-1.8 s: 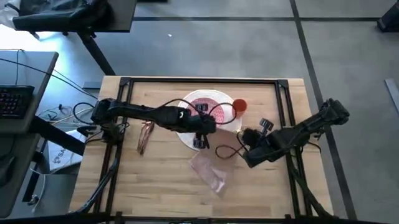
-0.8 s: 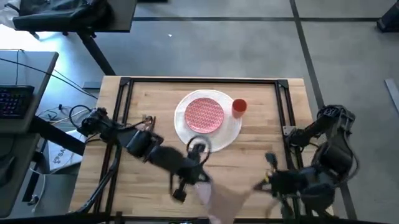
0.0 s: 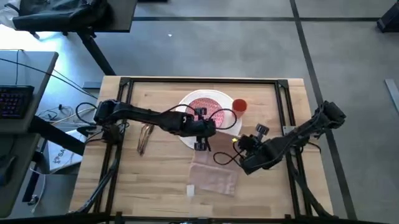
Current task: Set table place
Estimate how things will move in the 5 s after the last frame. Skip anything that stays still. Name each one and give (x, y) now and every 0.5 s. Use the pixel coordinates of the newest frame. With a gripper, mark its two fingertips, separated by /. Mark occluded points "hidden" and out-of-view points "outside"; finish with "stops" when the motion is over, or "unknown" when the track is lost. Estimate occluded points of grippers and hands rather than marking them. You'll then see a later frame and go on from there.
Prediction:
pink cloth napkin: (215, 165) (215, 170) (215, 168) (215, 167) (216, 169) (216, 169) (216, 168) (215, 169) (214, 171) (213, 174) (212, 176)
left gripper: (209, 133)/(209, 131) (204, 156)/(204, 154) (205, 148)/(205, 146) (205, 147)/(205, 145) (200, 168)/(200, 166) (199, 170)/(199, 169) (199, 177)/(199, 175) (196, 181)/(196, 179) (195, 183)/(196, 181) (193, 185)/(194, 183) (191, 186)/(192, 183)
right gripper: (236, 141)/(238, 139) (231, 166)/(231, 164) (235, 154)/(236, 153) (238, 151)/(239, 149) (233, 174)/(233, 172) (231, 177)/(232, 175) (232, 184)/(233, 182) (229, 189)/(229, 187) (228, 191)/(228, 189) (225, 194)/(226, 192) (225, 196)/(226, 193)

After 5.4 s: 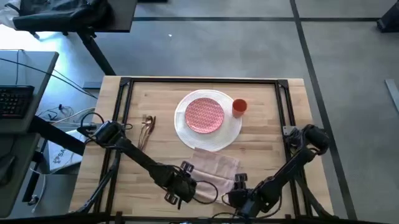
left gripper: (188, 189)/(191, 182) (195, 163)/(197, 156) (194, 159)/(197, 151) (194, 155)/(196, 148) (195, 153)/(196, 149) (195, 152)/(196, 150) (191, 157)/(191, 156) (185, 177)/(185, 175) (183, 184)/(183, 182) (183, 183)/(184, 178) (188, 180)/(189, 175)
right gripper: (227, 197)/(229, 190) (236, 169)/(239, 162) (235, 165)/(239, 158) (235, 162)/(239, 156) (236, 161)/(238, 157) (237, 160)/(238, 158) (237, 167)/(238, 165) (233, 185)/(233, 183) (232, 190)/(232, 188) (231, 190)/(232, 184) (230, 186)/(231, 181)

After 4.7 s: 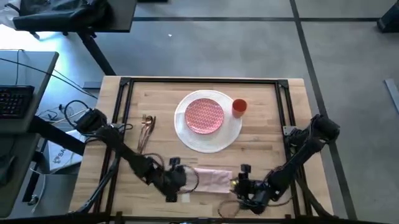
pink cloth napkin: (208, 180) (211, 183) (206, 179) (200, 176) (184, 169) (185, 174) (196, 178) (209, 174) (232, 168) (247, 166) (255, 163)
left gripper: (184, 182)/(185, 174) (190, 179)/(191, 176) (190, 165)/(191, 163) (189, 162)/(189, 160) (177, 157)/(178, 156) (181, 162)/(182, 161) (189, 166)/(189, 161) (175, 160)/(170, 154) (162, 155)/(155, 150) (159, 153)/(153, 149) (157, 151)/(150, 147)
right gripper: (231, 189)/(232, 180) (229, 184)/(230, 182) (219, 194)/(219, 192) (219, 186)/(220, 179) (222, 185)/(223, 179) (224, 185)/(224, 179) (213, 183)/(214, 179) (214, 177)/(215, 175) (234, 171)/(235, 169) (246, 167)/(248, 165) (254, 162)/(255, 160)

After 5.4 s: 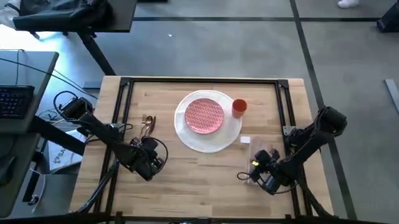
copper fork: (143, 133) (143, 133) (143, 133) (143, 133) (143, 133) (139, 131) (155, 143) (189, 165) (212, 162) (214, 163) (214, 166)
left gripper: (155, 149)/(148, 145) (154, 144)/(147, 140) (147, 130)/(140, 128) (147, 127)/(140, 125) (145, 126)/(142, 126) (142, 124)/(140, 123) (159, 136)/(157, 135) (194, 159)/(193, 158) (215, 159)/(214, 158) (212, 164)/(211, 163) (211, 169)/(210, 167)
right gripper: (257, 157)/(258, 156) (250, 158)/(252, 156) (244, 162)/(245, 159) (242, 162)/(243, 160) (241, 163)/(243, 160) (241, 163)/(243, 161) (242, 165)/(244, 162) (243, 166)/(244, 163) (243, 166)/(244, 164) (236, 170)/(239, 164) (230, 171)/(235, 163)

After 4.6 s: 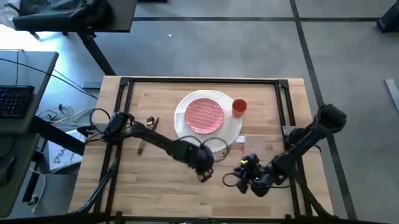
copper fork: (213, 164) (214, 166) (216, 166) (217, 161) (213, 156) (209, 150) (225, 153) (240, 155) (256, 158) stops
left gripper: (211, 166)/(209, 165) (211, 170)/(209, 167) (204, 170)/(200, 165) (196, 169)/(191, 164) (197, 171)/(194, 166) (199, 172)/(197, 169) (199, 173)/(197, 169) (199, 173)/(197, 169) (199, 173)/(198, 169) (199, 174)/(198, 171) (197, 171)/(196, 167)
right gripper: (234, 170)/(238, 164) (229, 170)/(233, 161) (224, 163)/(228, 157) (220, 156)/(222, 155) (214, 153)/(216, 151) (208, 149)/(210, 147) (223, 149)/(225, 148) (239, 150)/(240, 149) (254, 150)/(256, 149) (255, 150)/(258, 149) (254, 148)/(260, 146)

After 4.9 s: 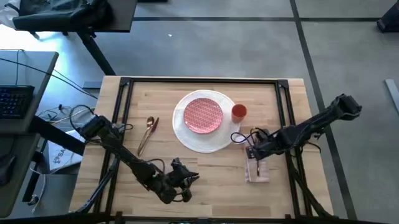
left gripper: (199, 177)/(198, 174) (185, 146)/(185, 142) (172, 134)/(172, 131) (160, 121)/(160, 119) (158, 120)/(157, 118) (159, 128)/(159, 126) stops
right gripper: (253, 151)/(260, 149) (259, 136)/(261, 133) (260, 130)/(261, 127) (261, 124)/(261, 121) (257, 124)/(258, 122) (252, 127)/(252, 125) (251, 123)/(251, 121) stops

